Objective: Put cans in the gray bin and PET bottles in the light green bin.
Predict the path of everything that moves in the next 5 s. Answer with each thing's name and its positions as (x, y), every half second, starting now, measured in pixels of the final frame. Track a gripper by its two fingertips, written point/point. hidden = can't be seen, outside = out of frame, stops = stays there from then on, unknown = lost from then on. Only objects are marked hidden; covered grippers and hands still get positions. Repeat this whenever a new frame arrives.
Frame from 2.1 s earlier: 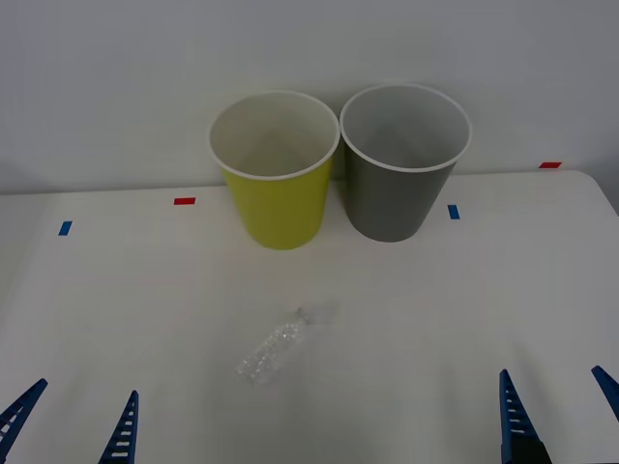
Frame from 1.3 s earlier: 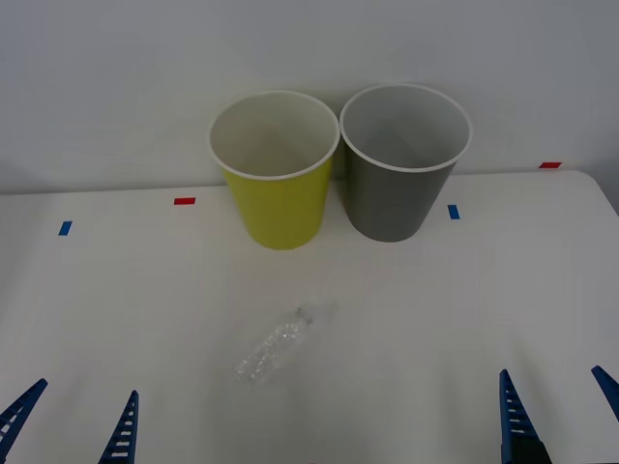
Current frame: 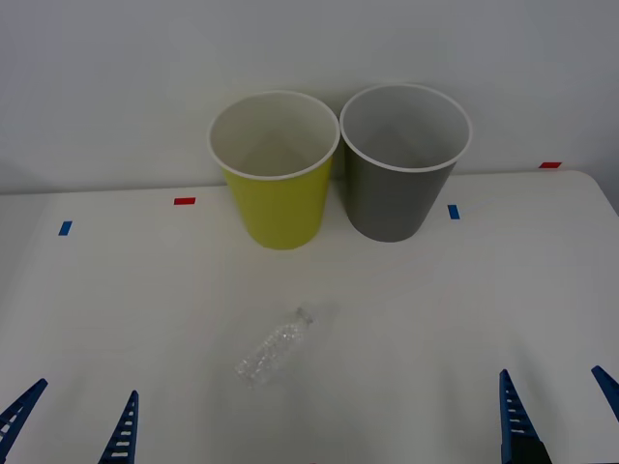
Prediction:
robot's left gripper: (130, 396)/(46, 385) (130, 396)/(46, 385) (136, 397)/(56, 381) (167, 403)/(98, 368) (196, 400)/(139, 355) (205, 381)/(154, 333) (202, 370)/(154, 321) (214, 369)/(172, 317) (228, 378)/(190, 323) (244, 371)/(203, 320) (255, 361)/(214, 312)

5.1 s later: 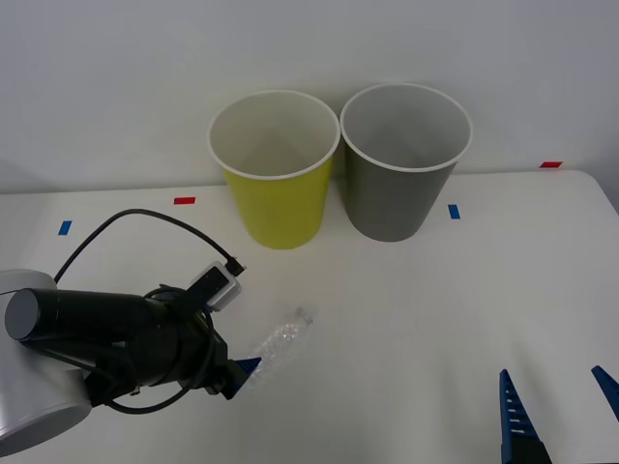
robot's left gripper: (256, 359)/(215, 311) (268, 360)/(225, 313) (268, 354)/(224, 308) (288, 344)/(239, 304) (298, 340)/(247, 304) (302, 351)/(251, 316) (302, 360)/(251, 325) (308, 361)/(257, 326) (306, 359)/(257, 323) (305, 364)/(256, 329) (305, 366)/(257, 330)

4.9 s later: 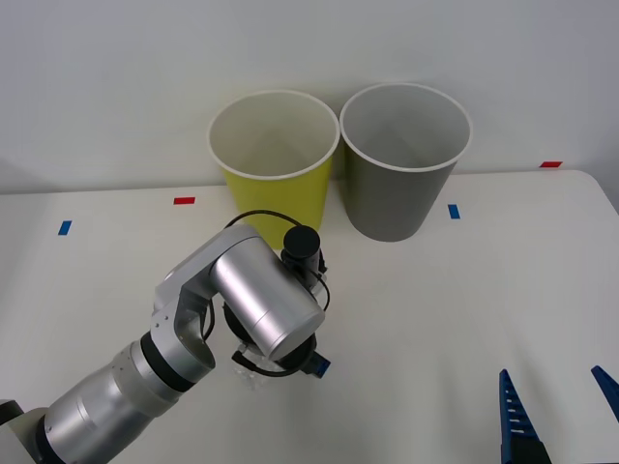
clear PET bottle: (276, 346) (277, 346) (284, 347) (289, 346) hidden hidden (340, 209) (313, 166) (254, 86) (239, 48) (247, 24)
robot's left gripper: (305, 366)/(257, 330) (299, 358)/(268, 335) (288, 349)/(286, 348) (300, 339)/(298, 337) (318, 309)/(317, 308) (336, 272)/(335, 271) (345, 217)/(342, 215) (319, 157)/(316, 155) (267, 78)/(265, 77) (245, 34)/(243, 34) (258, 13)/(255, 12)

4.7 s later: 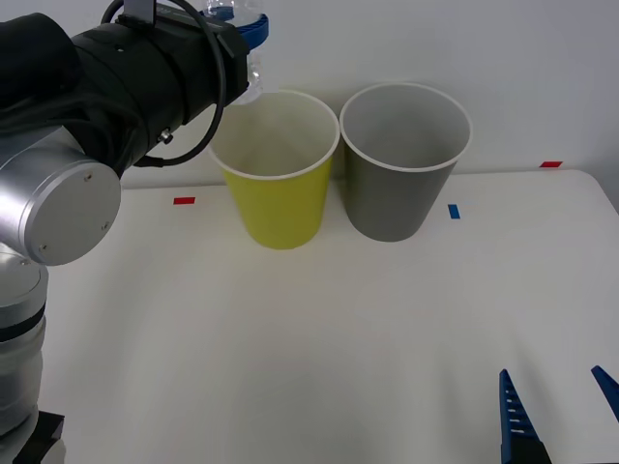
clear PET bottle: (237, 34) (255, 17) (272, 23) (275, 37) (284, 138) (286, 183) stops
robot's left gripper: (250, 19)/(247, 19) (269, 8)/(267, 7) (285, 13)/(282, 12) (289, 21)/(284, 20) (314, 27)/(255, 15) (305, 36)/(237, 20) (227, 96)/(155, 76) (159, 163)/(82, 145) (117, 240)/(35, 229) (112, 310)/(26, 305) (103, 363)/(10, 357)

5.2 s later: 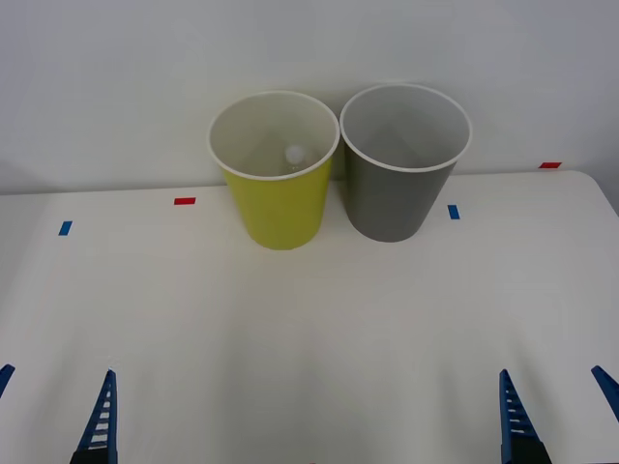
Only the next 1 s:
robot's left gripper: (105, 377)/(13, 372) (102, 396)/(8, 393) (102, 396)/(8, 393)

